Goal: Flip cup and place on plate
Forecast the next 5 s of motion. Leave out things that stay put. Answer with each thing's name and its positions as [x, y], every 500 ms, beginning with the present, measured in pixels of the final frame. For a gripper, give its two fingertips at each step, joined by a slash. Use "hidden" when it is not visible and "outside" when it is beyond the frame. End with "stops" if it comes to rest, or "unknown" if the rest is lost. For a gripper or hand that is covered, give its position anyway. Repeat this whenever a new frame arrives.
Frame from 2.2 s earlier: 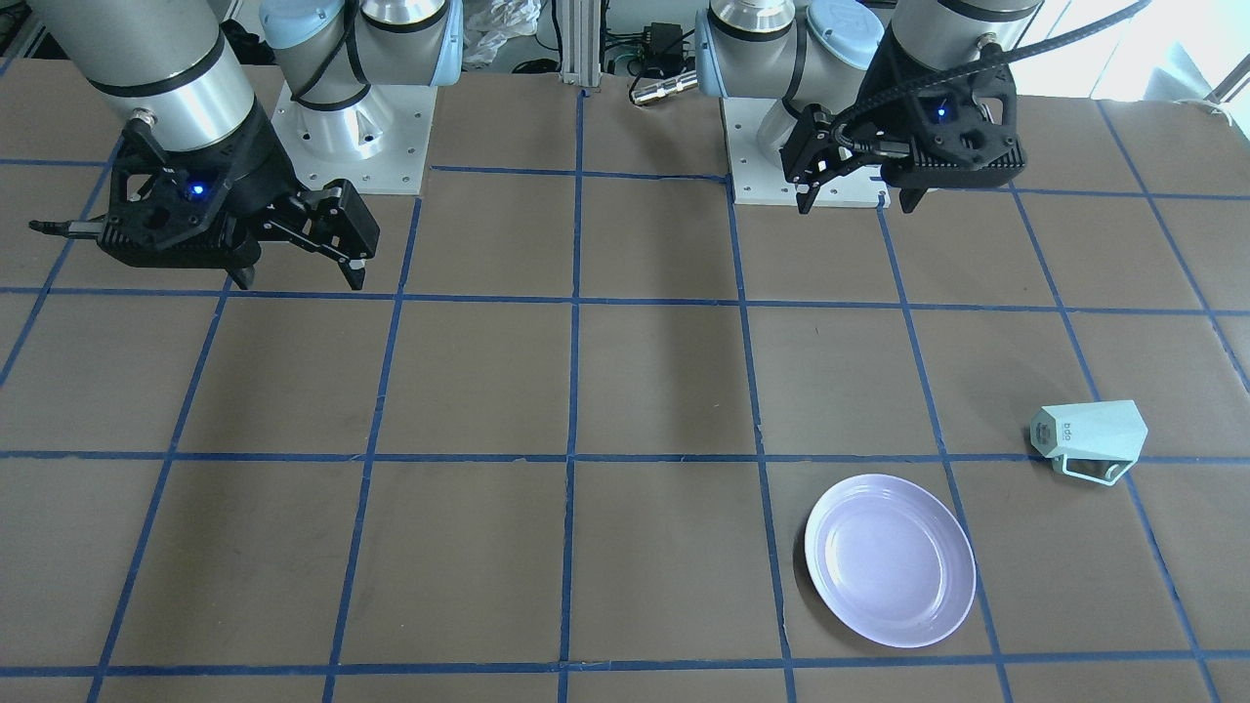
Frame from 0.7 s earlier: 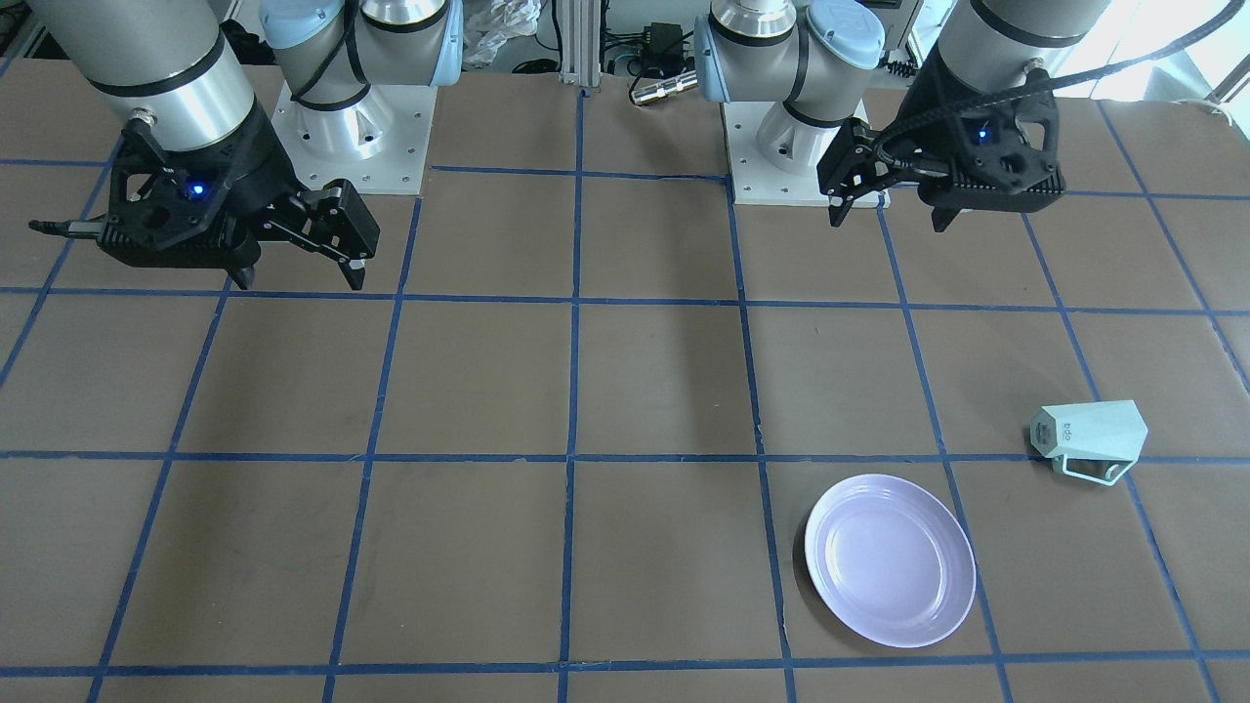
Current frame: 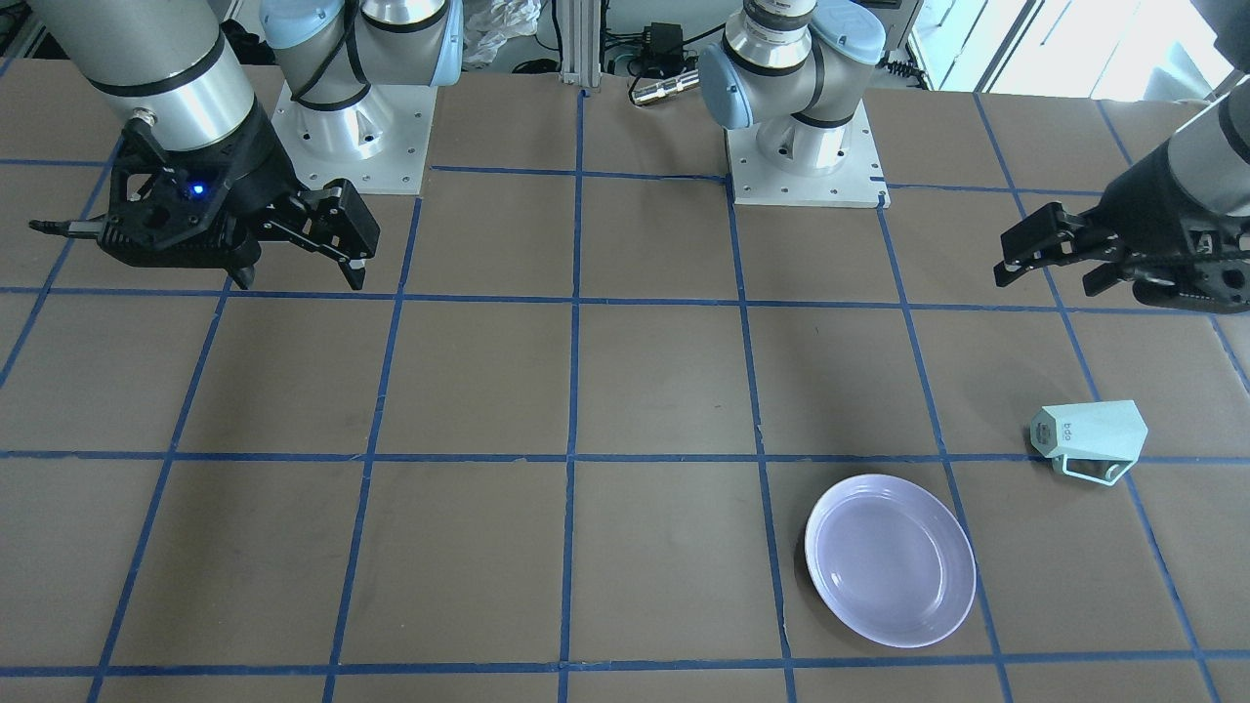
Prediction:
mint green faceted cup: [1090, 437] [1090, 437] [1090, 437] [1090, 437] [1090, 437] [1090, 437] [1090, 437] [1094, 435] [1100, 431] [1106, 424] [1106, 406]
robot's left gripper: [1082, 288]/[1000, 280] [1157, 324]/[1082, 308] [1209, 361]/[1137, 341] [1221, 391]/[1162, 372] [1191, 405]/[1152, 388] [1144, 407]/[1124, 390] [1122, 415]/[1112, 395] [1106, 428]/[1102, 405] [1090, 418]/[1089, 411] [1106, 407]/[1106, 404] [1123, 401]/[1123, 398]

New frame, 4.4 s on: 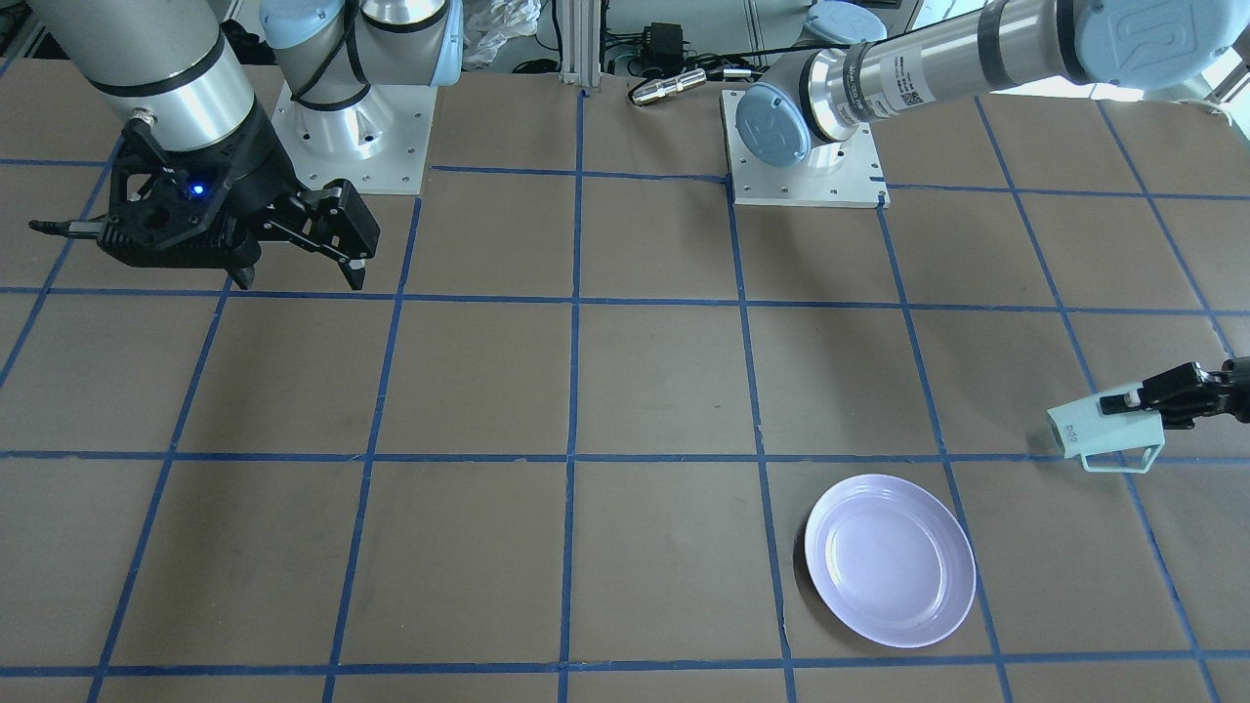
mint green faceted cup: [1105, 428] [1106, 410] [1107, 393] [1066, 388] [1003, 389] [954, 407] [933, 458] [921, 498] [915, 528] stops
robot's left gripper: [1100, 410]/[1100, 407] [1120, 403]/[1121, 400] [1112, 380]/[1111, 376] [1052, 341]/[1050, 338] [975, 347]/[971, 345] [926, 379]/[920, 377] [910, 426]/[903, 424] [898, 472]/[891, 469] [891, 501]/[884, 498] [883, 516]/[876, 513] [878, 515]/[869, 511]

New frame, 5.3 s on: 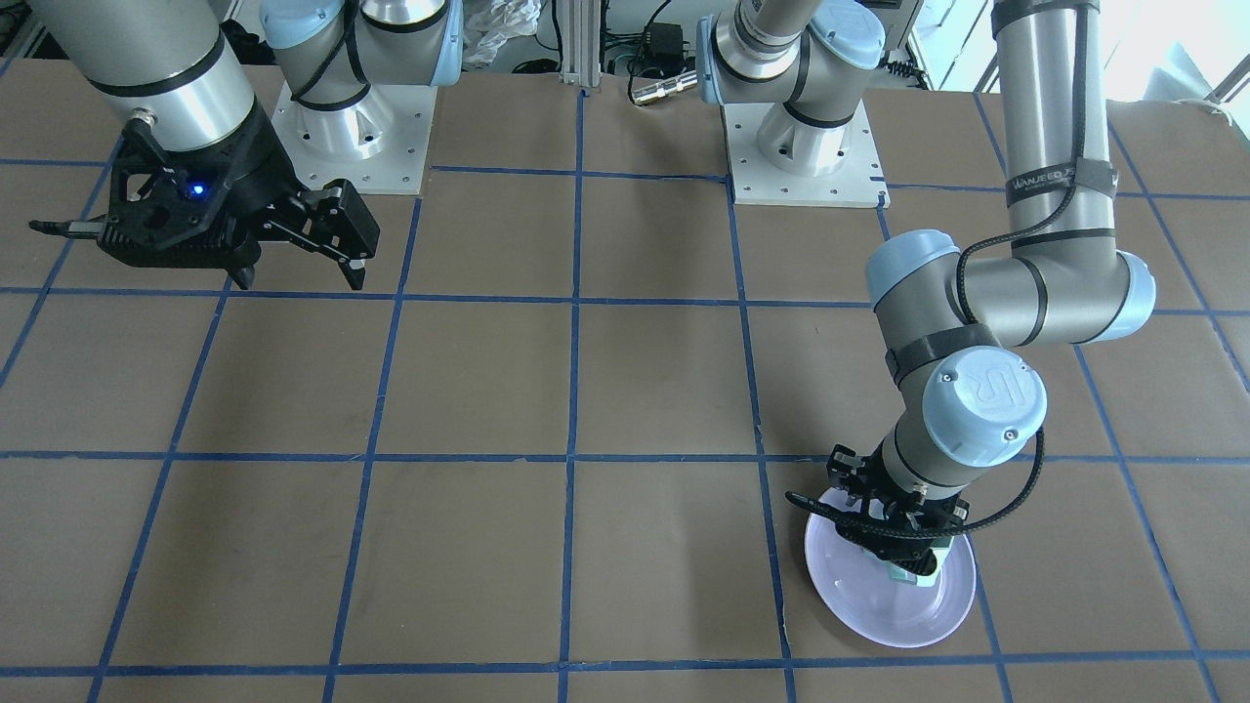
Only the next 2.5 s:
robot's left gripper: [889, 518]/[855, 501] [920, 482]/[841, 446] [935, 378]/[846, 351] [917, 290]/[825, 277] [907, 245]/[812, 243] [903, 241]/[808, 240]

